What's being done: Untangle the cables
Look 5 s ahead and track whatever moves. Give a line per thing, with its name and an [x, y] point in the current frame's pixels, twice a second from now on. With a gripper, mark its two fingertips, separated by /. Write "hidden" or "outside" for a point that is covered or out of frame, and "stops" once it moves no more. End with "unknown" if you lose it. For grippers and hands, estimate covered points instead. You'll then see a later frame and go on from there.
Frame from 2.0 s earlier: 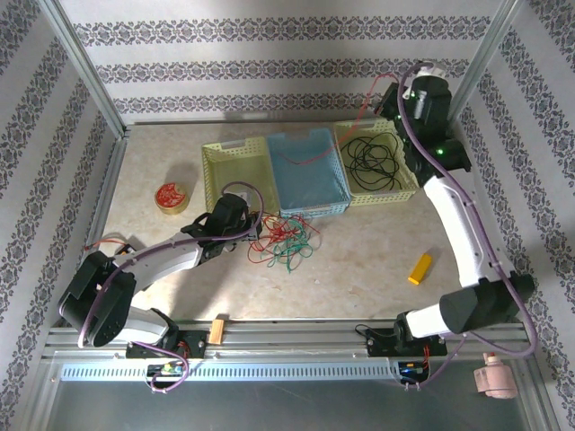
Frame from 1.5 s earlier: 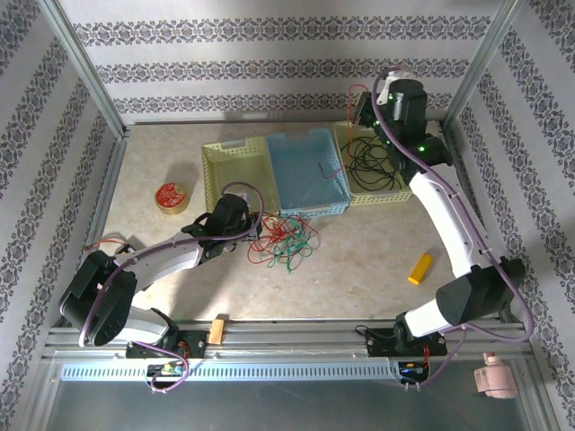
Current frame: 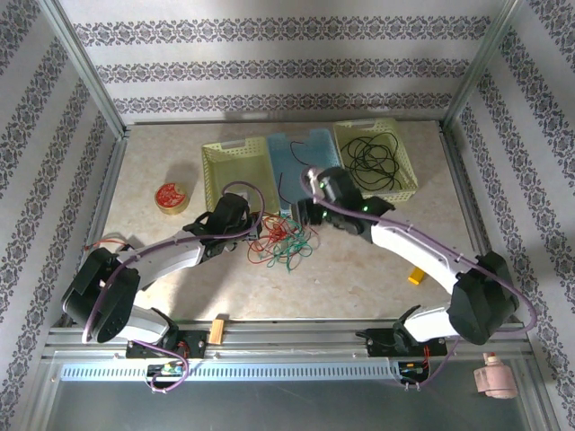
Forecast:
red cable: [279, 234] [277, 235] [276, 236] [274, 237] [271, 238] [267, 241] [264, 245] [266, 244] [269, 244] stops
red cable: [280, 236] [279, 237] [278, 238] [276, 238] [273, 240] [269, 243] [266, 248] [269, 247] stops
red cable: [271, 240] [271, 241] [270, 241] [268, 242] [264, 242] [261, 246] [258, 250] [261, 250] stops
red cable: [274, 231] [273, 232] [272, 232] [270, 233] [266, 234] [263, 238] [260, 242] [263, 241] [265, 240] stops
green cable bundle: [291, 243] [290, 244] [290, 245] [287, 246] [285, 248] [282, 251] [280, 256] [282, 256] stops
green cable: [292, 250] [291, 250] [291, 250] [288, 251] [286, 252] [283, 256] [281, 261] [284, 261] [286, 261] stops
robot's left gripper: [257, 224]/[258, 224] [258, 223]/[259, 223] [258, 223]/[259, 223] [256, 223]/[257, 223] [254, 221]/[255, 221] [249, 232]/[250, 232] [248, 238]/[248, 238] [247, 240]/[248, 240] [252, 237]/[253, 237] [251, 242]/[252, 242] [251, 243]/[252, 243]
robot's right gripper: [296, 209]/[310, 206] [280, 239]/[294, 232] [268, 237]/[281, 232] [265, 234]/[273, 232] [262, 232]/[271, 230] [257, 241]/[266, 237] [251, 248]/[259, 242] [258, 240]/[258, 240] [291, 219]/[291, 219] [290, 239]/[290, 239] [287, 237]/[294, 234]

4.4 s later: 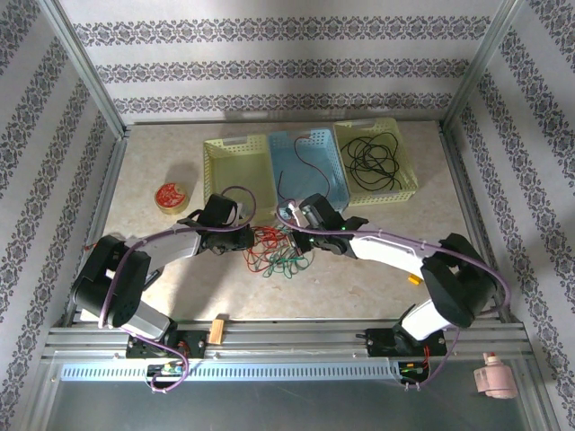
red cable: [271, 243] [271, 243] [271, 243] [280, 236] [306, 203] [333, 153] [329, 127] [306, 159] [306, 169] [307, 179] [307, 179]
robot's right gripper: [291, 237]/[291, 237] [287, 236]/[294, 234] [279, 232]/[284, 230] [290, 211]/[290, 211] [338, 175]/[338, 175] [361, 108]/[361, 108] [363, 52]/[363, 52] [309, 141]/[321, 141] [318, 158]/[336, 158] [313, 234]/[329, 232] [314, 240]/[325, 240]

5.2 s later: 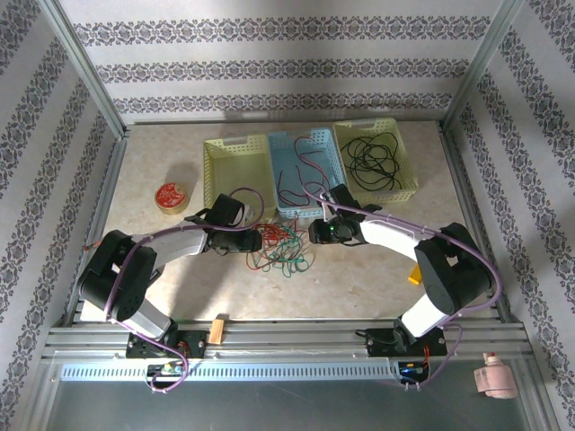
red cable: [278, 242] [278, 242] [278, 242] [285, 237] [299, 224] [337, 191] [389, 144] [386, 99] [346, 132] [306, 166] [296, 178]
robot's left gripper: [249, 245]/[259, 245] [250, 244]/[261, 245] [253, 244]/[264, 245] [263, 243]/[278, 249] [260, 246]/[275, 253] stops
robot's right gripper: [313, 236]/[322, 235] [311, 232]/[318, 232] [316, 234]/[316, 234] [317, 216]/[317, 216] [339, 182]/[339, 182] [408, 140]/[408, 140] [459, 90]/[460, 90] [417, 32]/[418, 32] [359, 88]/[359, 88] [338, 125]/[338, 126] [309, 166]/[325, 168]

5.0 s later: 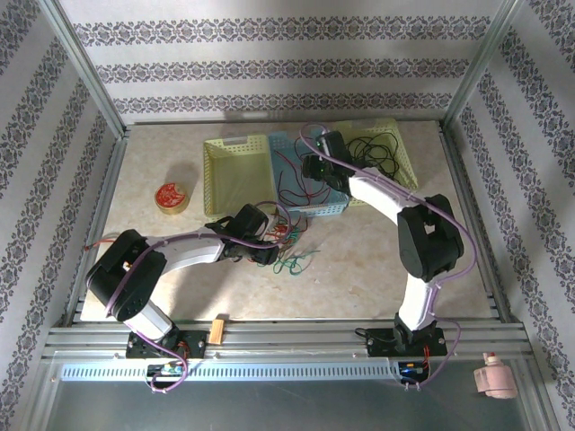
red cable: [276, 239] [276, 239] [276, 239] [274, 239] [280, 240] [284, 241] [286, 241] [287, 242] [324, 233] [361, 225] [414, 215]
green cable: [293, 260] [293, 260] [293, 260] [291, 260] [288, 267] [285, 272] [286, 273] [287, 274] [288, 267] [289, 260] [289, 260]
robot's left gripper: [257, 247]/[273, 254] [257, 245]/[273, 251] [256, 240]/[271, 246] [234, 233]/[251, 234] [243, 238]/[259, 241] [259, 242]/[274, 248] [265, 248]/[279, 255] [269, 257]/[276, 261] [273, 257]/[273, 257] stops
robot's right gripper: [309, 166]/[324, 168] [320, 168]/[339, 169] [294, 236]/[307, 233] [284, 229]/[294, 226] [290, 249]/[301, 245] [293, 231]/[304, 228] [288, 229]/[293, 229] [294, 230]/[294, 230] [334, 202]/[335, 202] [433, 199]/[433, 199] [505, 199]/[505, 199]

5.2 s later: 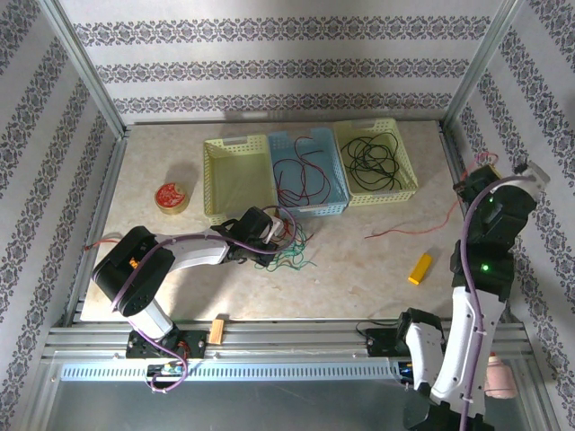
red cable: [436, 211] [386, 137] [327, 138] [313, 172] [308, 179] stops
red cable: [286, 236] [286, 236] [286, 236] [286, 236] [286, 236] [287, 238] [288, 239] [294, 237] [320, 217] [346, 198] [358, 180]
green cable bundle: [285, 251] [285, 251] [284, 250] [283, 250] [283, 250] [283, 251] [282, 252] [281, 252] [278, 249] [274, 247] [272, 245]
green cable: [289, 260] [289, 260] [288, 260] [287, 260] [288, 260] [288, 261] [288, 261] [287, 262] [281, 260] [274, 258] [269, 257]
robot's left gripper: [272, 253]/[272, 253] [272, 252]/[272, 252] [270, 251]/[270, 251] [270, 251]/[270, 251] [269, 251]/[269, 251] [269, 251]/[269, 251] [270, 251]/[270, 251] [269, 257]/[269, 257] [267, 259]/[267, 259] [252, 247]/[252, 247] [252, 246]/[252, 246]
robot's right gripper: [486, 168]/[486, 168] [451, 59]/[451, 59] [341, 59]/[341, 59] [321, 122]/[321, 122] [310, 154]/[327, 155] [325, 153]/[341, 155] [307, 209]/[320, 209] [282, 231]/[294, 228] [283, 230]/[284, 230] [308, 213]/[308, 213] [388, 171]/[389, 171]

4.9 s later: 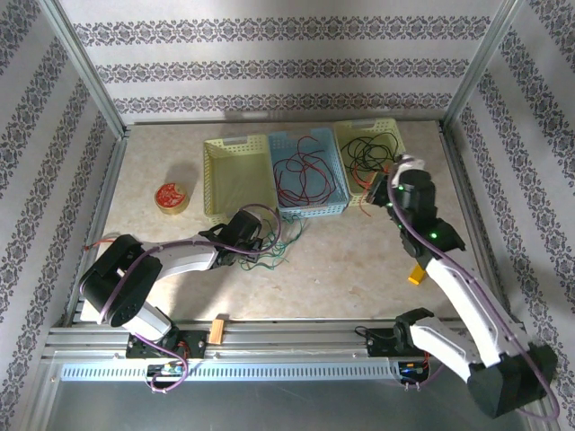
red cable: [367, 182] [323, 172] [303, 181] stops
green cable bundle: [271, 245] [272, 245] [272, 245] [272, 245] [272, 246] [278, 248] [285, 243] stops
green cable: [269, 257] [270, 258] [272, 259] [272, 259] [273, 259] [284, 258] [333, 243] [353, 236] [327, 255] stops
robot's right gripper: [376, 176]/[377, 176] [336, 160]/[336, 160] [304, 155]/[318, 158] [289, 229]/[300, 227] [291, 237]/[303, 234] [307, 235]/[307, 235] [362, 237]/[362, 237] [380, 229]/[380, 229] [344, 235]/[357, 240] [340, 238]/[352, 241] [340, 250]/[340, 250]

